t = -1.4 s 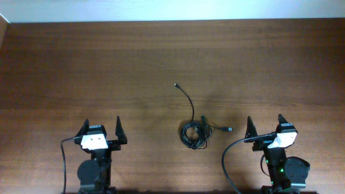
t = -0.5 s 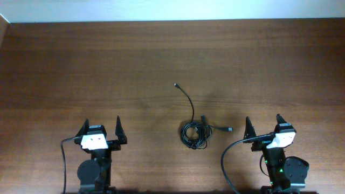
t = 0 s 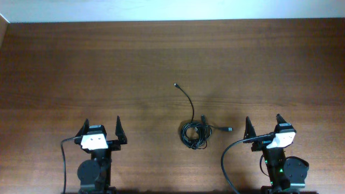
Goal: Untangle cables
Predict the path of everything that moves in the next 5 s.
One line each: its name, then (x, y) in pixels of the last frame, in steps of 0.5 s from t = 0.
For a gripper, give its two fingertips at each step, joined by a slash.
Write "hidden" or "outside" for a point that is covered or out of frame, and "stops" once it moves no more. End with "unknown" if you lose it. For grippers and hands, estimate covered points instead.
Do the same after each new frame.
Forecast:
robot's left gripper: (88, 120)/(117, 117) (88, 120)/(117, 117) (88, 120)/(117, 117) (88, 120)/(117, 117) (88, 120)/(117, 117) (87, 120)/(116, 116) (85, 120)/(115, 117) (85, 121)/(115, 117) (85, 121)/(115, 117) (85, 119)/(115, 116) (104, 95)/(132, 99)

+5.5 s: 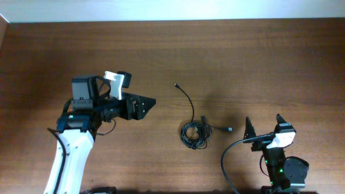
tangled black cable bundle: (196, 130) (196, 130) (196, 130) (196, 130) (196, 130) (196, 130) (195, 127) (190, 110) (184, 99) (189, 96) (198, 112)
robot's left gripper: (137, 97)/(154, 101) (138, 99)/(155, 101) (150, 109)/(171, 108) (175, 121)/(187, 121) (177, 111)/(189, 122) (181, 115)/(188, 122) (185, 122)/(188, 126) (178, 109)/(178, 109) (170, 102)/(170, 102) (177, 99)/(177, 99) (186, 115)/(186, 115)
robot's right gripper: (248, 118)/(276, 115) (248, 118)/(276, 115) (248, 118)/(276, 115) (248, 118)/(276, 115) (248, 118)/(276, 115) (248, 118)/(276, 115) (248, 118)/(276, 115) (248, 118)/(276, 115) (225, 135)/(233, 129) (219, 128)/(223, 131) (192, 116)/(196, 116)

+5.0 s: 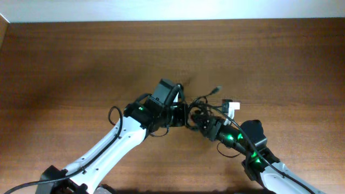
tangled black cable bundle: (198, 112) (192, 110) (170, 104) (150, 98) (169, 99) (184, 109) (189, 114) (171, 110) (160, 117) stops
robot's left gripper: (186, 115)/(186, 115) (182, 109)/(183, 109) (169, 101)/(169, 101) (141, 89)/(141, 89) (165, 92)/(165, 92) (179, 101)/(179, 101) (189, 108)/(189, 108) (165, 94)/(165, 94) (160, 110)/(160, 110) (136, 121)/(148, 109) (149, 130)/(152, 120)
robot's right gripper: (192, 116)/(196, 116) (188, 123)/(188, 123) (189, 123)/(190, 123) (184, 142)/(190, 139) (190, 127)/(196, 130) (188, 125)/(193, 126) (191, 127)/(191, 127) (185, 141)/(185, 141) (186, 129)/(194, 142) (189, 132)/(201, 147) (190, 131)/(202, 146)

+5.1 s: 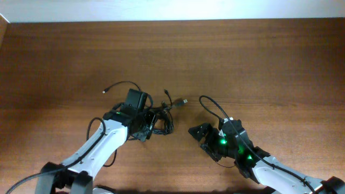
tangled black cable bundle: (158, 116) (157, 117) (165, 115) (175, 120) (178, 120) (181, 123) (158, 126) (158, 126) (158, 126) (156, 113) (155, 105)
robot's left gripper: (151, 129)/(155, 120) (153, 132)/(153, 132) (156, 122)/(156, 122) (168, 129)/(168, 129) (164, 120)/(164, 120) (173, 115)/(173, 115) (145, 139)/(160, 118) (149, 110)/(161, 108) (150, 124)/(156, 105) (154, 115)/(154, 115) (147, 64)/(168, 66)
robot's right gripper: (190, 131)/(202, 145) (190, 132)/(201, 145) (177, 136)/(188, 141) (180, 131)/(186, 135) (180, 129)/(180, 129) (174, 144)/(175, 139) (178, 140)/(192, 142) stops

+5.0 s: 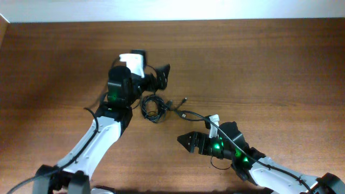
tangled black cable bundle: (155, 105) (155, 105) (155, 105) (156, 94) (151, 99) (154, 100) (153, 99) (153, 99) (154, 100) (161, 105) (167, 108)
robot's left gripper: (147, 64)/(168, 66) (137, 80)/(150, 101) (146, 85)/(155, 102) (148, 96)/(148, 96) (136, 113)/(147, 103) (130, 111)/(152, 102) (131, 110)/(145, 104) (133, 106)/(151, 103) (141, 107)/(141, 107) (143, 109)/(143, 109) (161, 113)/(161, 113)
robot's right gripper: (179, 139)/(193, 142) (179, 139)/(193, 142) (179, 139)/(193, 142) (179, 139)/(192, 142) (179, 139)/(193, 142) (179, 139)/(193, 142) (179, 139)/(193, 142) (179, 139)/(193, 142) (180, 140)/(190, 140) (173, 129)/(184, 130) (176, 119)/(181, 123)

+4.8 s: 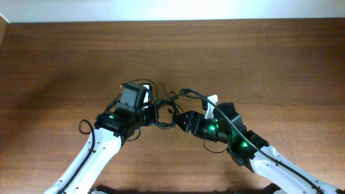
tangled black cable bundle: (165, 110) (170, 105) (175, 100) (167, 93) (164, 90) (170, 93) (158, 90) (147, 89) (150, 95) (155, 101) (162, 104)
robot's left gripper: (153, 111)/(153, 111) (166, 108)/(166, 108) (166, 95)/(166, 95) (150, 82)/(150, 82) (154, 88)/(154, 88) (159, 89)/(159, 89) (152, 86)/(152, 86) (126, 80)/(126, 79) (140, 83)/(140, 83) (146, 88)/(146, 88) (150, 91)/(150, 91)
robot's right gripper: (174, 118)/(185, 123) (172, 109)/(173, 109) (178, 114)/(178, 114) (178, 119)/(184, 114) (175, 121)/(184, 115) (178, 100)/(186, 97) (168, 106)/(168, 106) (174, 118)/(180, 114) (170, 113)/(185, 117) (157, 100)/(165, 108) (165, 107)/(165, 107)

